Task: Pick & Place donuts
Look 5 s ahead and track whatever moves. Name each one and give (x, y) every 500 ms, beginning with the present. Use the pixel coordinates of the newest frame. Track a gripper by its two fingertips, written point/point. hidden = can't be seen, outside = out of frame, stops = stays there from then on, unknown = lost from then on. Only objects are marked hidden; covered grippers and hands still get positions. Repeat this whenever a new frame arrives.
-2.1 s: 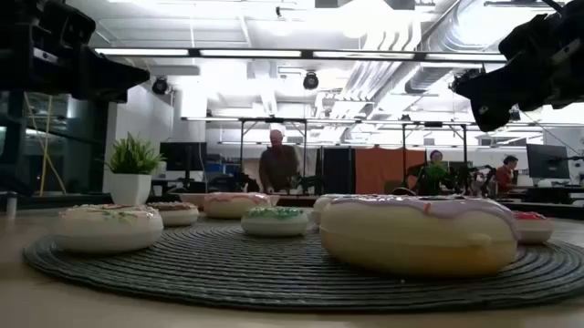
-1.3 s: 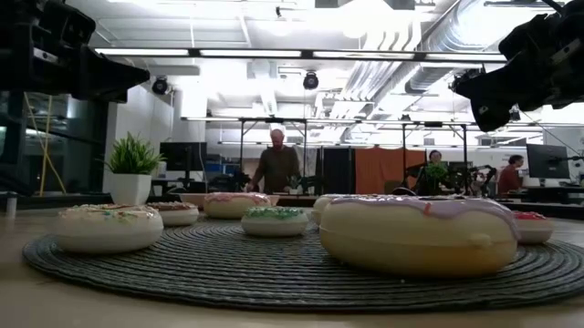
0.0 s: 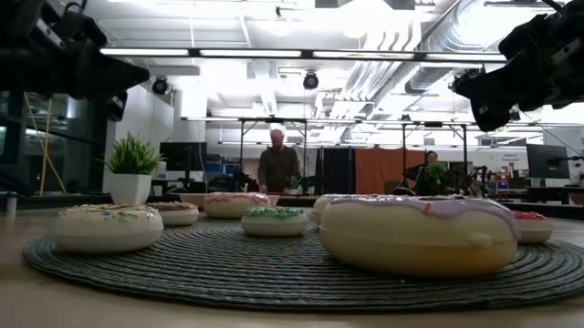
robot's left gripper: (148, 81)/(148, 81) (148, 78)/(148, 77) (150, 76)/(150, 76) (151, 81)/(151, 81) (158, 69)/(158, 69) (191, 37)/(191, 37) (203, 75)/(204, 62) (197, 151)/(215, 122) (194, 193)/(217, 166) (207, 200)/(233, 174) (213, 212)/(240, 188)

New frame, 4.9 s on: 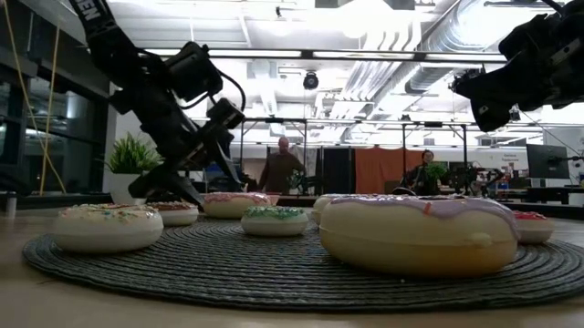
pink frosted donut: (237, 205) (237, 205) (239, 205) (241, 204) (257, 177) (276, 143) (295, 109) (299, 106) (315, 108) (275, 138) (242, 161)
robot's left gripper: (211, 212)/(238, 187) (213, 215)/(242, 191) (216, 213)/(237, 195) (218, 211)/(235, 197) (229, 203)/(241, 191) (257, 164)/(267, 150) (281, 117)/(289, 103) (280, 111)/(289, 100) (299, 117)/(306, 107) (264, 137)/(271, 130) (220, 165)/(229, 160)

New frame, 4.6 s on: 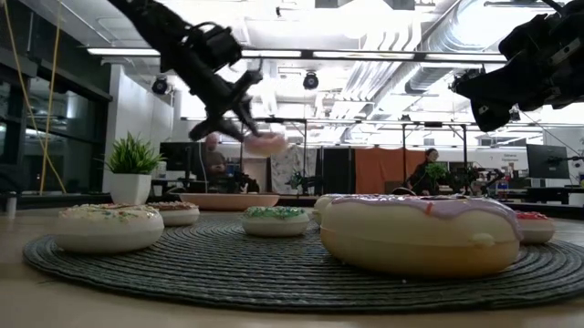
pink frosted donut: (266, 145) (236, 165) (211, 181) (206, 186) (204, 191) stops
robot's left gripper: (251, 144)/(259, 138) (214, 170)/(223, 165) (196, 177)/(206, 172) (189, 182)/(199, 178) (184, 183)/(201, 177) (170, 185)/(190, 181) (187, 145)/(204, 138) (224, 126)/(237, 111) (262, 134)/(275, 107) (186, 158)/(203, 128) (157, 189)/(175, 174)

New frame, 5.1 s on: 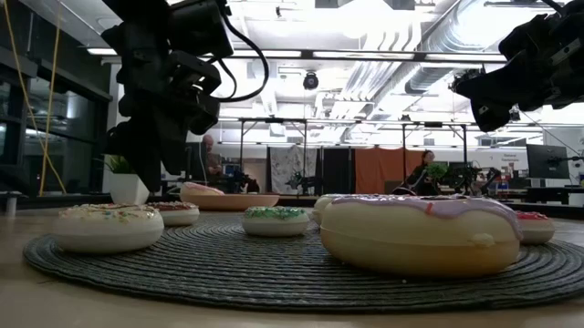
small chocolate frosted donut: (172, 214) (172, 214) (172, 214) (172, 214) (177, 214) (175, 215) (175, 215) (207, 171) (279, 128) (355, 113) (397, 137)
large white frosted donut: (353, 211) (353, 211) (353, 211) (353, 211) (361, 212) (369, 213) stops
large purple frosted donut: (421, 235) (421, 235) (421, 235) (421, 235) (443, 237) (467, 240) (476, 240) stops
white donut with rainbow sprinkles: (108, 229) (108, 229) (108, 229) (108, 229) (115, 231) (119, 233) stops
small green frosted donut: (275, 221) (275, 221) (275, 221) (275, 221) (284, 222) (289, 223) stops
small red frosted donut: (520, 227) (520, 227) (520, 227) (520, 227) (534, 228) hidden hidden hidden hidden hidden hidden
robot's left gripper: (157, 189)/(175, 174) (163, 194)/(182, 181) (170, 205)/(191, 191) (165, 211)/(185, 199) (169, 221)/(189, 207) (168, 222)/(187, 206) (169, 217)/(178, 209) (190, 179)/(198, 169) (276, 120)/(283, 110) (346, 121)/(352, 114) (386, 142)/(392, 135)

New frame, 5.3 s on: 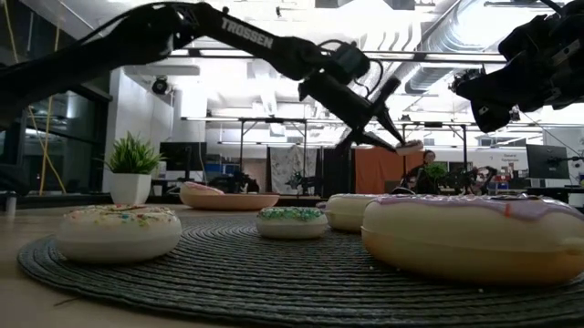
small chocolate frosted donut: (410, 148) (399, 157) (401, 168) (406, 174) (410, 181) hidden hidden hidden hidden hidden hidden
robot's left gripper: (397, 151)/(403, 145) (386, 160)/(392, 155) (389, 171)/(394, 165) (391, 173)/(397, 168) (397, 185)/(402, 179) (395, 187)/(404, 178) (390, 190)/(404, 177) (387, 169)/(401, 156) (379, 140)/(394, 128) (344, 132)/(359, 117) (306, 152)/(323, 133)

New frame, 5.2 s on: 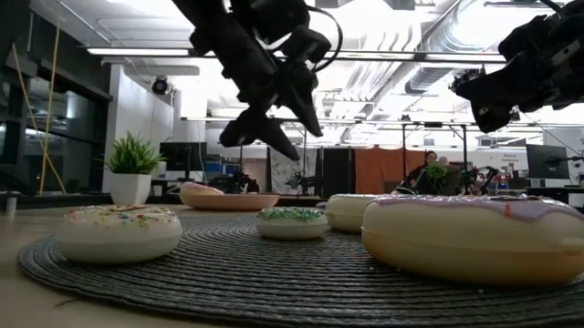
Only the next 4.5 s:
large white frosted donut: (371, 213) (371, 213) (371, 213) (371, 213) (371, 213) (371, 213) (377, 213) (388, 213) (386, 213) (385, 209)
robot's left gripper: (299, 158)/(319, 138) (290, 187)/(315, 169) (307, 204)/(336, 185) (323, 202)/(352, 179) (322, 204)/(352, 182) (329, 207)/(359, 186) (330, 207)/(359, 186) (342, 216)/(372, 194) (339, 217)/(365, 199) (345, 212)/(358, 203)
robot's right gripper: (458, 92)/(458, 92) (458, 93)/(458, 93) (457, 99)/(457, 100) (457, 102)/(456, 102) stops

